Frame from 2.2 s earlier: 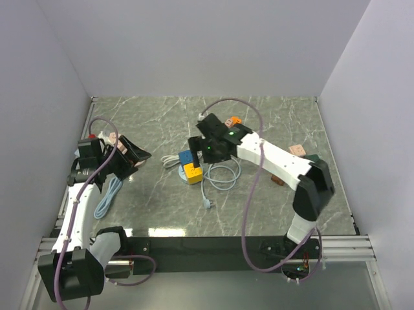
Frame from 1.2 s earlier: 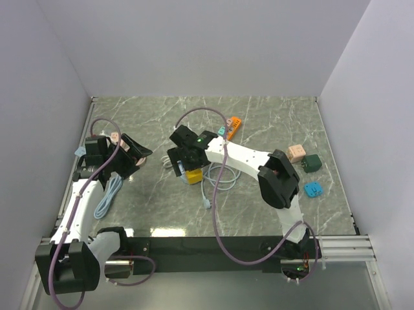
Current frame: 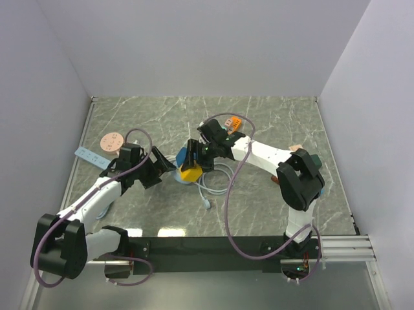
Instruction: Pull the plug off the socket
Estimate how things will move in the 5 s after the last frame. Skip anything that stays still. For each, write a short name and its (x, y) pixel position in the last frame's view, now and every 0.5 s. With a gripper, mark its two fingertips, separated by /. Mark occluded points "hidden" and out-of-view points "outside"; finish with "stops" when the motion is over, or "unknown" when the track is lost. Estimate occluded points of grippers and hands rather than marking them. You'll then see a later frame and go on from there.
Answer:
yellow cube plug: (190, 172) (192, 174) (192, 174) (197, 172) (200, 176) (241, 163) (285, 154) (279, 157) (270, 161) stops
dark blue cube plug: (185, 157) (186, 160) (186, 160) (189, 157) (185, 162) (183, 164) (182, 166) (186, 168) (191, 166) stops
round light blue socket: (185, 173) (185, 176) (185, 176) (186, 174) (180, 178) (178, 180) (177, 181) (180, 183) (185, 181) stops
robot's left gripper: (161, 180)/(175, 167) (172, 176)/(179, 170) (174, 173)/(178, 169) (181, 167)/(185, 164) (170, 173)/(174, 169) (167, 173)/(172, 170) (166, 175)/(172, 172) (170, 176)/(175, 173) (175, 173)/(180, 171) stops
robot's right gripper: (182, 170)/(194, 172) (183, 173)/(195, 176) (183, 172)/(195, 176) (195, 166)/(206, 170) (192, 173)/(204, 176) (253, 150)/(266, 156) (284, 151)/(296, 157) (262, 134)/(280, 144) (199, 157)/(213, 163) (185, 164)/(200, 169) (186, 168)/(197, 172)

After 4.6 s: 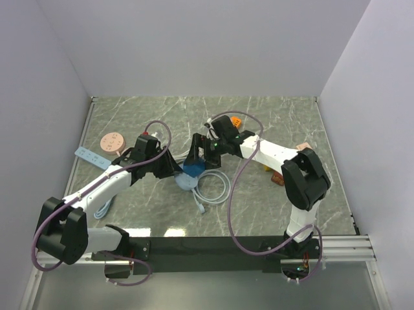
dark blue cube plug: (193, 167) (194, 166) (197, 162) (195, 168) (199, 165) (206, 163) (244, 153) (281, 143) (281, 145) (283, 147) (290, 155)
round light blue socket: (187, 180) (187, 179) (189, 176) (188, 182) (191, 179) (189, 178) (162, 159) (129, 142) (101, 156) (109, 159) (113, 159)
robot's left gripper: (177, 173)/(182, 170) (176, 174)/(181, 172) (180, 168)/(185, 165) (177, 178)/(182, 176) (182, 167)/(187, 165) (178, 175)/(183, 172) (173, 157)/(178, 154) (106, 144)/(111, 139) (90, 152)/(95, 147) (92, 159)/(103, 146) (95, 157)/(109, 139)
robot's right gripper: (185, 164)/(200, 169) (186, 168)/(197, 172) (194, 159)/(204, 164) (187, 171)/(199, 175) (196, 158)/(207, 162) (194, 173)/(206, 176) (254, 140)/(266, 147) (276, 142)/(288, 150) (277, 142)/(288, 150) (275, 141)/(289, 150) (267, 121)/(284, 133)

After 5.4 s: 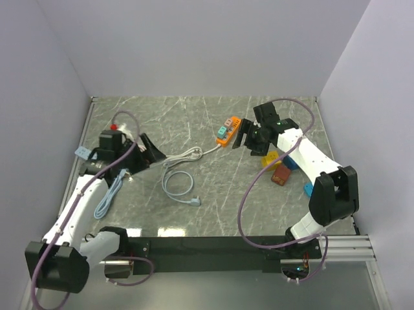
round light blue socket: hidden (113, 159) (113, 159) (113, 159) (109, 159) (83, 143) (83, 137) stops
orange power strip: (229, 131) (229, 131) (229, 131) (229, 131) (229, 131) (229, 131) (229, 131) (229, 131) (229, 131) (227, 132) (216, 141)
small teal plug: (222, 132) (222, 132) (222, 132) (222, 132) (222, 132) (222, 132) (222, 132) (222, 132) (222, 132) (221, 133) (213, 144)
small pink plug: (228, 123) (228, 123) (228, 123) (228, 123) (228, 123) (228, 123) (228, 123) (228, 123) (228, 123) (227, 123) (215, 133)
robot's left gripper: (148, 165)/(164, 156) (177, 192)/(196, 192) (187, 186)/(202, 189) (190, 189)/(192, 190) (167, 173)/(167, 173) (105, 162)/(105, 162) (107, 168)/(128, 157) (157, 153)/(178, 155) (168, 151)/(185, 158) (185, 169)/(188, 171) (198, 199)/(202, 200)
robot's right gripper: (234, 147)/(251, 154) (234, 150)/(250, 156) (235, 153)/(252, 159) (235, 153)/(251, 159) (235, 152)/(251, 159) (233, 152)/(248, 159) (232, 137)/(249, 144) (235, 138)/(252, 146) (237, 144)/(255, 152) (238, 146)/(255, 154) (238, 142)/(255, 150)

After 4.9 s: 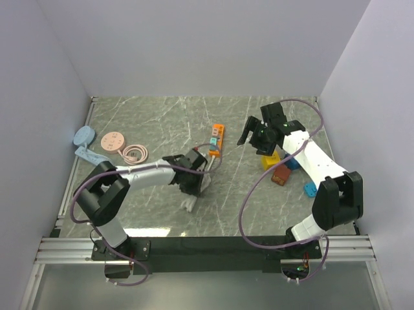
orange power strip: (216, 140) (215, 144) (215, 144) (215, 144) (214, 144) (211, 152) (210, 158) stops
small teal plug: (213, 143) (213, 148) (213, 148) (213, 149) (212, 150) (211, 161) (211, 169) hidden hidden (276, 149) hidden
small pink plug: (215, 132) (213, 137) (213, 137) hidden hidden hidden hidden (208, 152) stops
robot's left gripper: (194, 194)/(199, 195) (196, 199)/(216, 197) (172, 164)/(189, 152) (158, 168)/(174, 155) (157, 171)/(172, 157) (167, 173)/(182, 160) (175, 166)/(188, 154) (173, 165)/(187, 154) (171, 168)/(185, 156) (168, 169)/(182, 157) (165, 171)/(179, 159)
robot's right gripper: (239, 144)/(257, 152) (233, 141)/(251, 146) (210, 143)/(228, 144) (209, 149)/(219, 149) (209, 153)/(214, 153) (205, 166)/(211, 166) (220, 163)/(226, 163) (278, 140)/(283, 143) (278, 145)/(288, 151) (260, 130)/(278, 138) (205, 143)/(223, 142)

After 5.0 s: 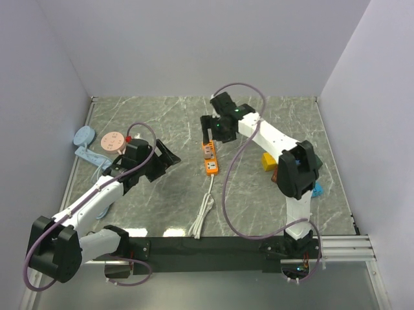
orange power strip: (210, 158) (210, 158) (207, 159) (206, 160) (206, 160) (206, 160) (196, 157) (168, 149) (140, 141) (116, 140) (109, 139)
small pink plug: (208, 152) (208, 154) (205, 156) (217, 150) (265, 132) (273, 135) (279, 136) hidden hidden hidden hidden
robot's left gripper: (165, 171)/(179, 159) (164, 174)/(178, 161) (167, 175)/(181, 162) (172, 171)/(186, 159) (171, 170)/(185, 158) (184, 159)/(202, 150) (197, 159)/(216, 152) (198, 166)/(209, 163) (153, 151)/(162, 146) (106, 144)/(115, 138) (101, 142)/(118, 128)
robot's right gripper: (205, 144)/(223, 142) (200, 154)/(211, 152) (202, 155)/(208, 154) (202, 156)/(208, 155) (274, 126)/(279, 129) (276, 135)/(290, 142) (273, 131)/(291, 141) (265, 138)/(284, 148) (259, 140)/(277, 150) (244, 147)/(263, 155) (239, 147)/(259, 154)

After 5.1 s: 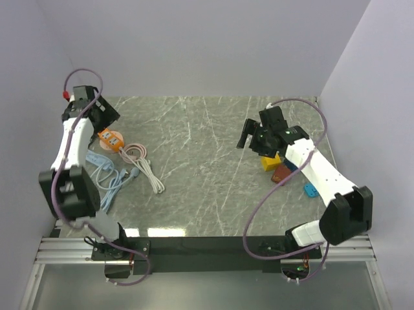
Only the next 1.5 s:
robot's left gripper: (99, 135)/(116, 120) (123, 159)/(140, 147) (138, 172)/(155, 165) (148, 170)/(165, 166)
robot's right gripper: (238, 146)/(258, 153) (247, 150)/(266, 156) (268, 173)/(285, 178) (279, 180)/(295, 187)

